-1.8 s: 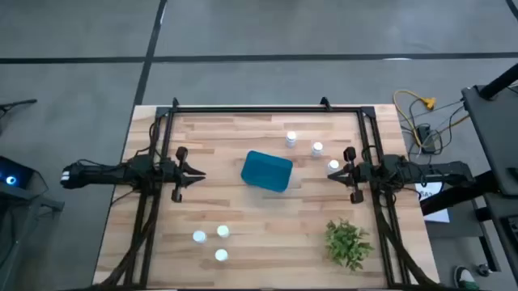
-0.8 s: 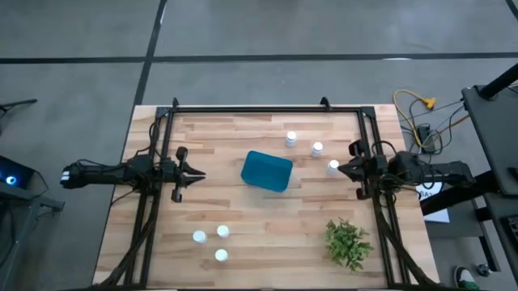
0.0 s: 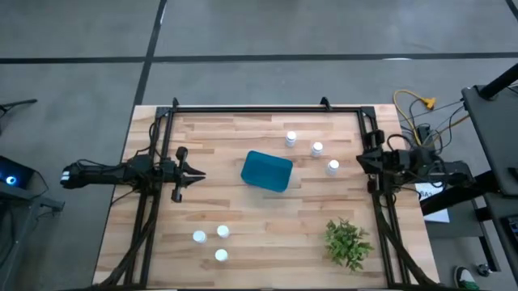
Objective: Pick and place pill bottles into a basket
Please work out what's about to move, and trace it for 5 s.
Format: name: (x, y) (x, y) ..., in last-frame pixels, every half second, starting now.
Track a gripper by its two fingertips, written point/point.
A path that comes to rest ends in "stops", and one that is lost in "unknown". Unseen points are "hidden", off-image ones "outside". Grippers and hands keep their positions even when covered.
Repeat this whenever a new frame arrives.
robot's right gripper: (357, 157)/(357, 157) (364, 146)/(364, 146) (353, 121)/(353, 121) (366, 107)/(366, 107) (365, 114)/(365, 114) (363, 124)/(363, 124) (358, 126)/(358, 126) (351, 134)/(351, 134) (347, 146)/(347, 146) (343, 156)/(344, 152) (341, 165)/(341, 156)

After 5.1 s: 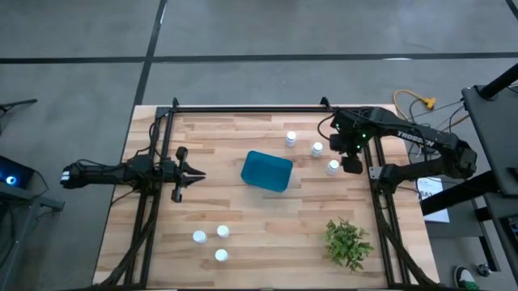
robot's right gripper: (340, 165)/(339, 155) (340, 163)/(337, 152) (338, 164)/(334, 150) (336, 172)/(330, 158) (335, 175)/(330, 162) (333, 175)/(328, 162) (333, 174)/(329, 161) (333, 173)/(330, 161) stops

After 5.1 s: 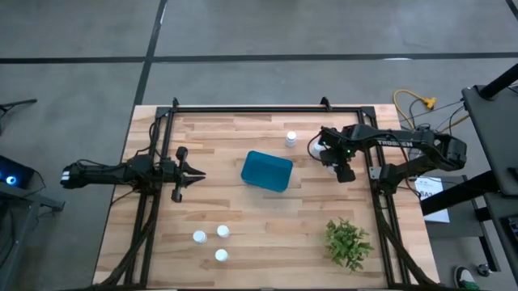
white pill bottle: (333, 166) (329, 160) (326, 158) hidden hidden (292, 162) (284, 164) (282, 173) (279, 181) (281, 185) (281, 186)
robot's right gripper: (334, 170)/(332, 163) (331, 166)/(329, 158) (326, 164)/(324, 156) (318, 161)/(316, 153) (301, 163)/(299, 155) (292, 163)/(289, 155) (285, 165)/(281, 157) (281, 174)/(277, 166) (280, 180)/(276, 173) (280, 185)/(276, 178) (283, 186)/(278, 179)

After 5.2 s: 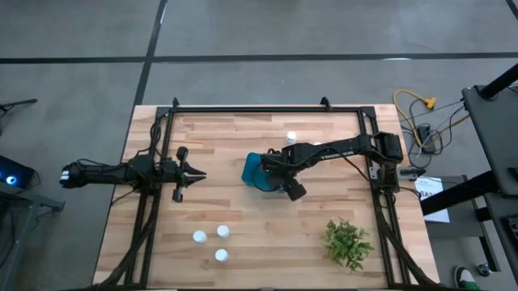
robot's right gripper: (282, 186)/(277, 179) (281, 188)/(276, 181) (281, 189)/(276, 181) (281, 189)/(276, 180) (283, 189)/(277, 181) (282, 188)/(276, 179) (284, 185)/(278, 177) (289, 173)/(284, 163) (300, 160)/(296, 150) (307, 145)/(306, 135) (315, 147)/(314, 137)

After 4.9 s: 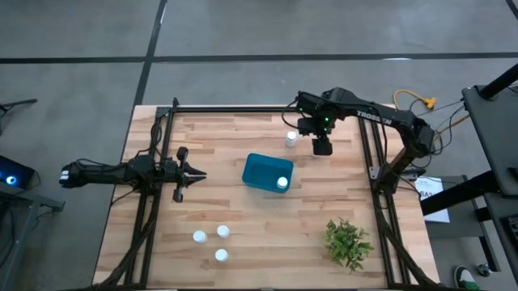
white pill bottle: (316, 150) (316, 150) (316, 150) (316, 150) (316, 150) (316, 150) (316, 150) (315, 147) (313, 145) (309, 144) (306, 146)
robot's right gripper: (315, 146)/(314, 136) (316, 148)/(314, 139) (315, 148)/(314, 139) (317, 151)/(316, 142) (316, 154)/(315, 145) (316, 154)/(315, 146) (316, 153)/(315, 147) (316, 150)/(315, 144) (314, 151)/(313, 144) (308, 148)/(306, 141) (305, 148)/(303, 140)

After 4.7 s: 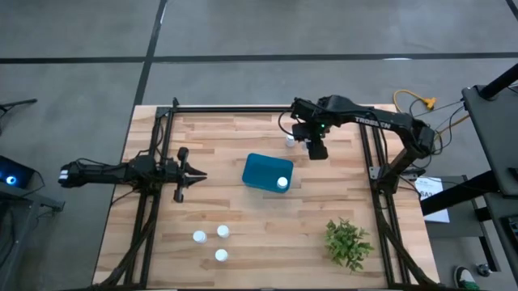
white pill bottle: (308, 144) (305, 147) (303, 150) (301, 153) (298, 159) (292, 163) (286, 167) (283, 170) stops
robot's right gripper: (308, 147)/(306, 140) (304, 150)/(302, 142) (303, 154)/(301, 146) (301, 156)/(299, 148) (298, 161)/(295, 154) (291, 166)/(288, 158) (288, 169)/(285, 161) (284, 171)/(281, 165) stops

